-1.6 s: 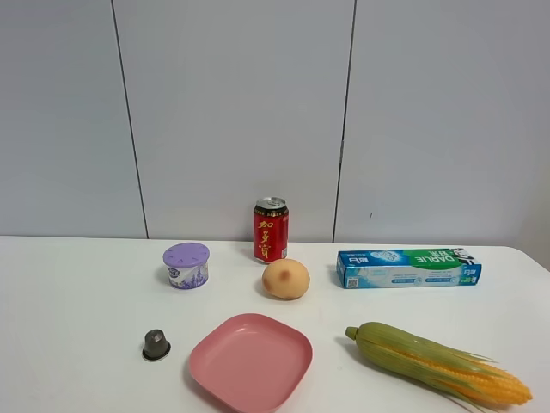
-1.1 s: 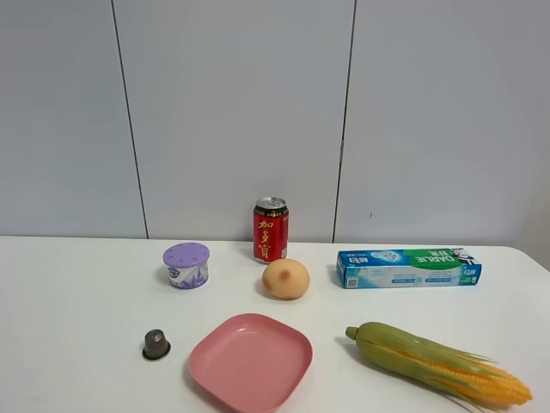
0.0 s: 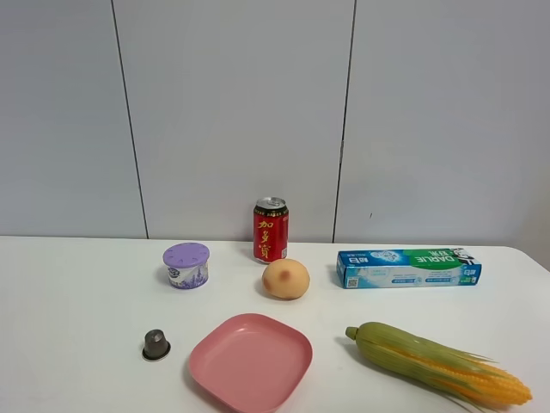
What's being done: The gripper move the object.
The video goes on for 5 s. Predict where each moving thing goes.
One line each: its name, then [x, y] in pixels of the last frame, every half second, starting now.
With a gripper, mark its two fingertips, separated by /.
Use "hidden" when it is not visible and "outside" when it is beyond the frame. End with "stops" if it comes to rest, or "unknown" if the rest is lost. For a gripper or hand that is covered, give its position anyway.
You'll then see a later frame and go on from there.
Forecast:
black robot gripper: outside outside outside [311, 188]/[359, 183] [297, 199]/[342, 194] [283, 211]/[325, 205] [268, 222]/[307, 216] [266, 233]/[304, 226] [259, 234]/[296, 227] [250, 237]/[288, 230] [244, 241]/[284, 233]

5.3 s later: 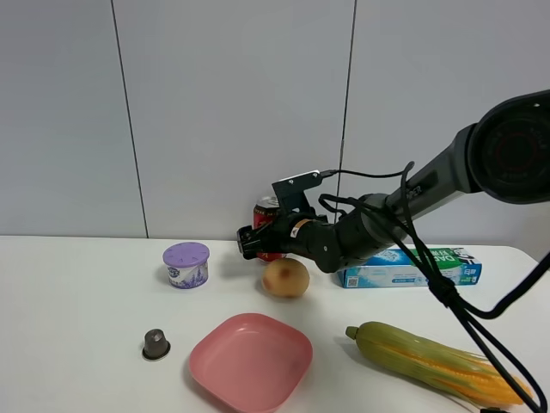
red drink can: [271, 230] [269, 227] [268, 225] [262, 209] [239, 188] [224, 195] [237, 213] [260, 248] [274, 278] [263, 298] [249, 316]
black robot gripper: [241, 238]/[282, 231] [243, 235]/[281, 229] [245, 232]/[279, 227] [241, 215]/[274, 209] [217, 196]/[253, 188] [198, 210]/[240, 194] [205, 231]/[258, 209] [233, 260]/[280, 242] [250, 288]/[294, 272] [235, 317]/[282, 300] [221, 338]/[269, 319]

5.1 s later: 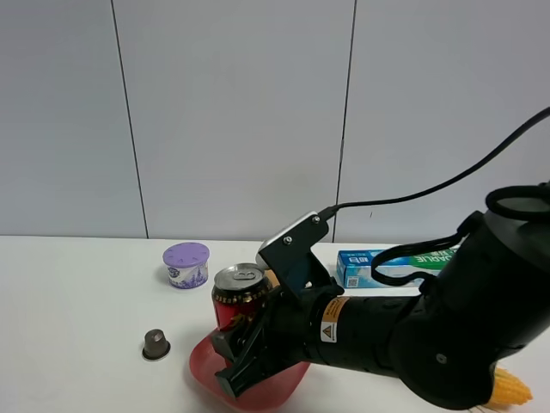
red drink can: [247, 318] [241, 327] [240, 326] [244, 330] stops
black robot gripper: [218, 342]/[267, 322] [214, 347]/[262, 329] [208, 344]/[263, 325] [197, 326]/[269, 307] [196, 274]/[267, 259] [197, 223]/[268, 212] [255, 202]/[341, 189] [301, 182]/[395, 172] [387, 171]/[482, 163] [452, 169]/[548, 157] outside

